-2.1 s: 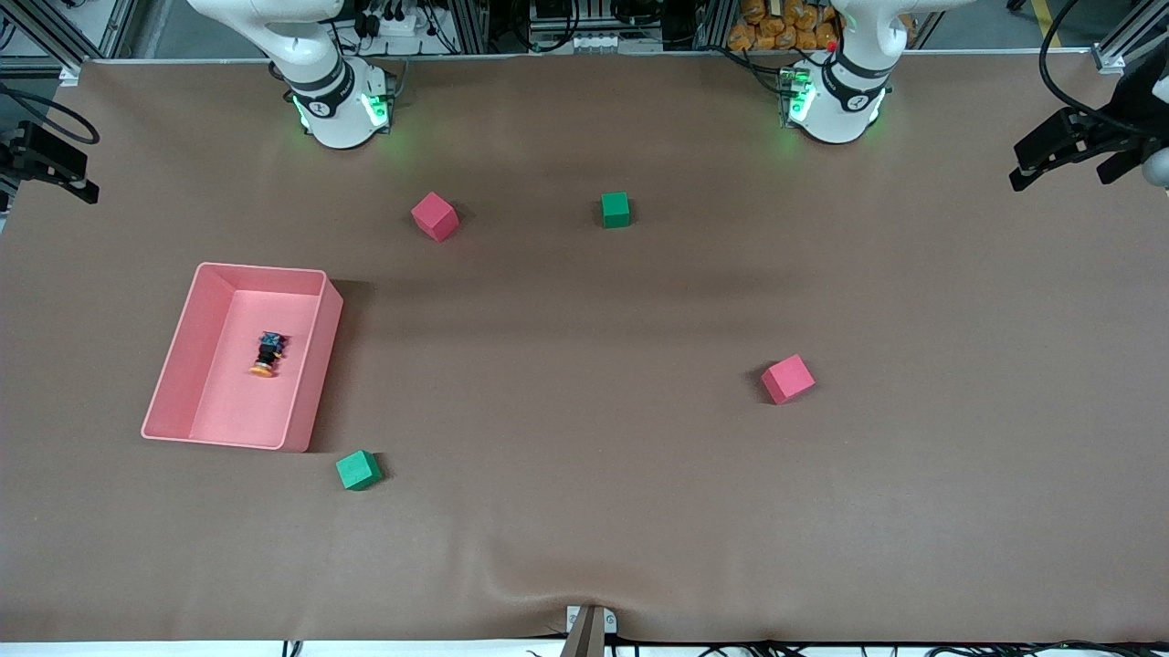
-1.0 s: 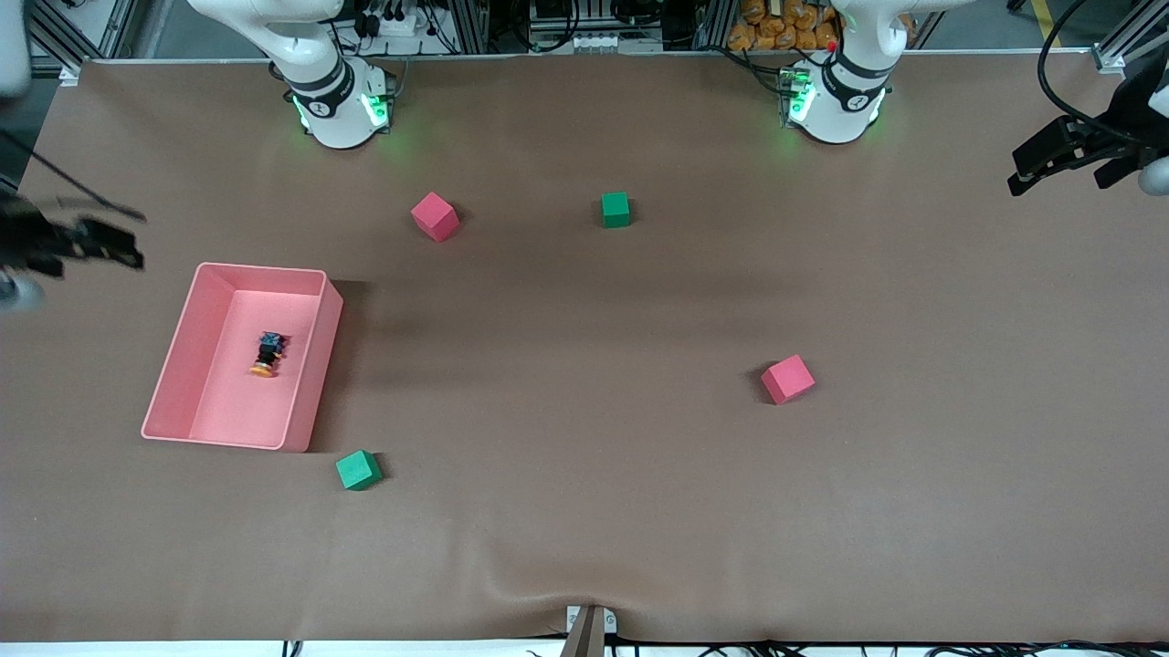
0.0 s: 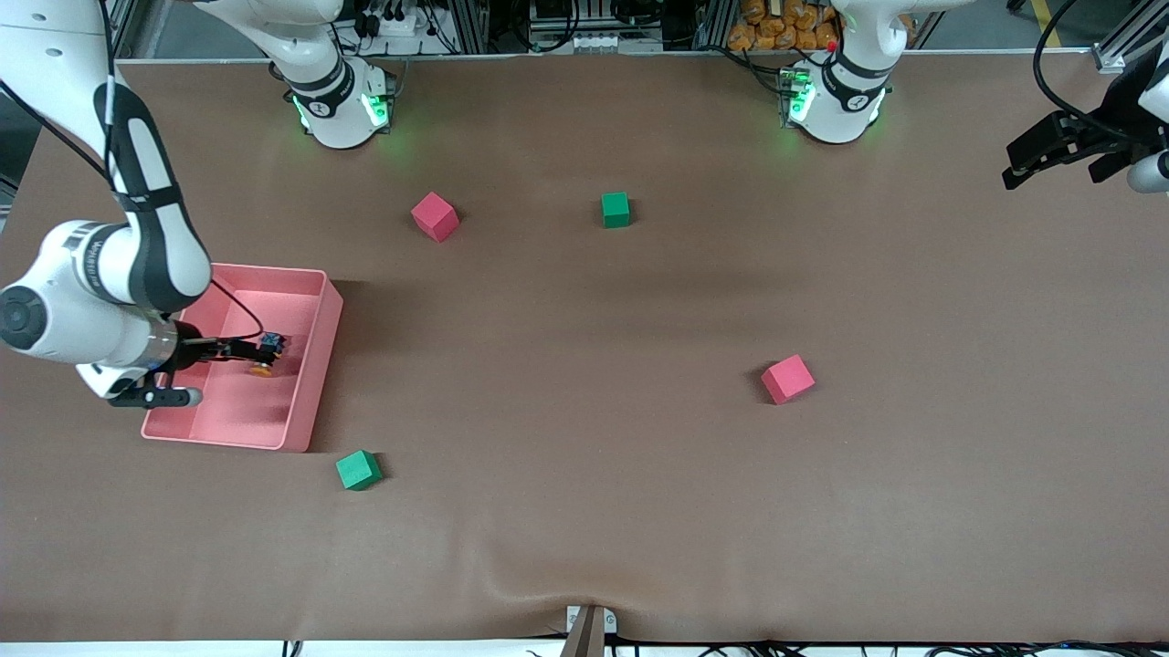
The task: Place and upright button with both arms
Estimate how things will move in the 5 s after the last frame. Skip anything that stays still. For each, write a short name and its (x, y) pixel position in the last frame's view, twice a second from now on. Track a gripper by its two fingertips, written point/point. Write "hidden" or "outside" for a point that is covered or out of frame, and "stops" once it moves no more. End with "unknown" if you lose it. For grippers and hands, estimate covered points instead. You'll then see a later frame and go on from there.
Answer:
black button with orange cap: (269, 354) (269, 354) (269, 354) (253, 352) (237, 349) (337, 351) (496, 355) (597, 340) (620, 329) stops
robot's left gripper: (1009, 183)/(1089, 175) (1010, 182)/(1091, 176) (1011, 180)/(1093, 176) (1013, 179)/(1094, 175) (1015, 175)/(1097, 170) (1017, 173)/(1100, 169) (1030, 168)/(1113, 162) (1048, 163)/(1132, 157) (1051, 163)/(1134, 157) (1027, 168)/(1107, 166) (889, 197)/(960, 205)
robot's right gripper: (206, 356)/(253, 355) (233, 356)/(277, 357) (249, 360)/(285, 362) (259, 363)/(274, 364) (242, 360)/(257, 361) (254, 359)/(272, 361) (486, 370)/(505, 372) (605, 348)/(622, 346) (609, 344)/(630, 342) (591, 357)/(639, 355) (500, 381)/(555, 393)

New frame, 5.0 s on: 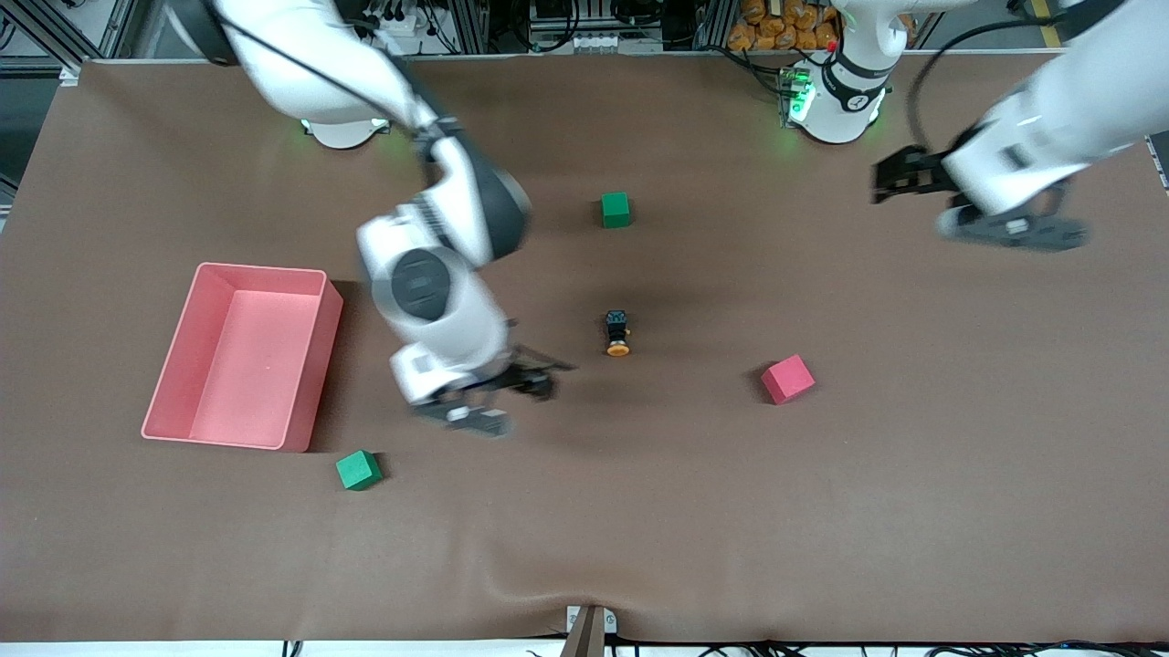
robot's left gripper: (874, 198)/(945, 207) (754, 214)/(817, 227) (681, 249)/(737, 257) (612, 288)/(663, 284) (605, 327)/(652, 320) (599, 333)/(646, 327) (598, 329)/(642, 323) (604, 327)/(635, 323) (603, 324)/(623, 321) (585, 330)/(604, 324) (553, 333)/(572, 325)
robot's right gripper: (481, 382)/(536, 396) (224, 344)/(288, 351) (79, 255)/(154, 256) (87, 213)/(157, 218) (39, 227)/(114, 231) (33, 228)/(110, 233) (35, 221)/(111, 225) stops

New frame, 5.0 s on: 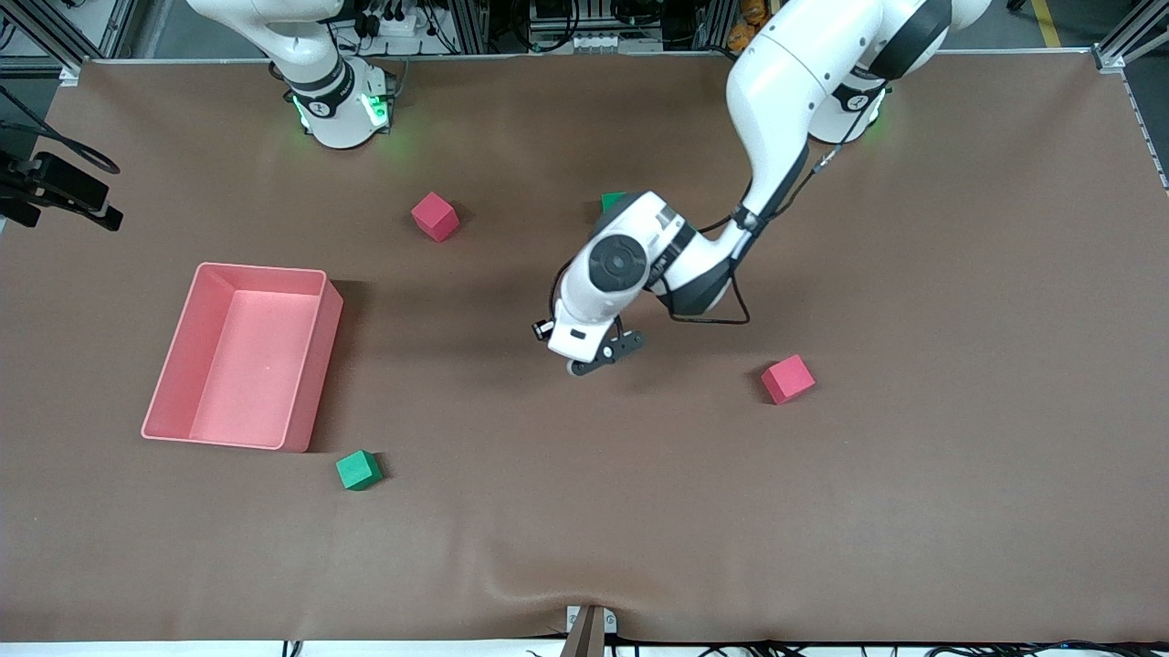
robot's left gripper: (553, 334)/(572, 325) (539, 337)/(559, 328) (534, 341)/(554, 334) (535, 346)/(556, 342) (543, 350)/(564, 347) (542, 353)/(563, 350) (550, 360)/(570, 358) (551, 359)/(571, 356) (543, 354)/(583, 349) (522, 315)/(564, 301) (497, 266)/(535, 244)
robot's right gripper: (40, 219)/(116, 223) (54, 228)/(128, 232) (59, 244)/(132, 247) (48, 243)/(123, 248) stops

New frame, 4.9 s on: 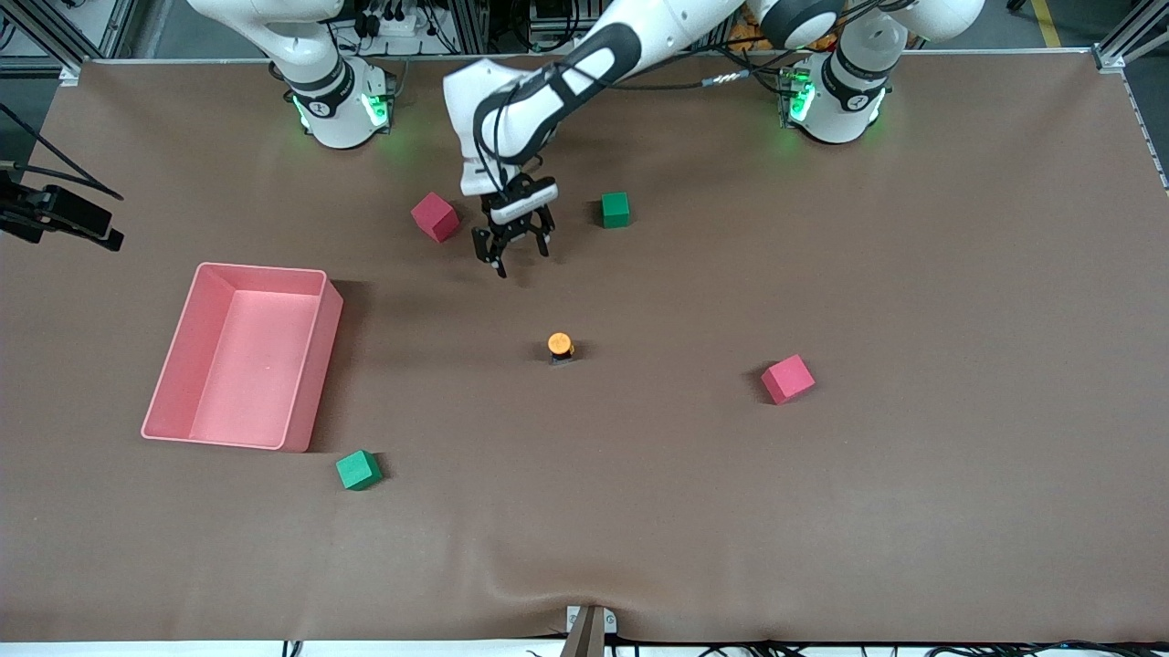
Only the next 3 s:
robot's left gripper: (504, 275)/(542, 255) (491, 252)/(533, 224) (596, 275)/(641, 235) (778, 307)/(830, 264) (958, 265)/(1034, 241) (1038, 236)/(1120, 224) (1034, 207)/(1116, 195)
robot's right gripper: (43, 236)/(117, 243) (45, 240)/(119, 247) (52, 234)/(125, 241) (56, 250)/(129, 255) (56, 250)/(129, 255) (71, 252)/(142, 257) (67, 252)/(138, 257)

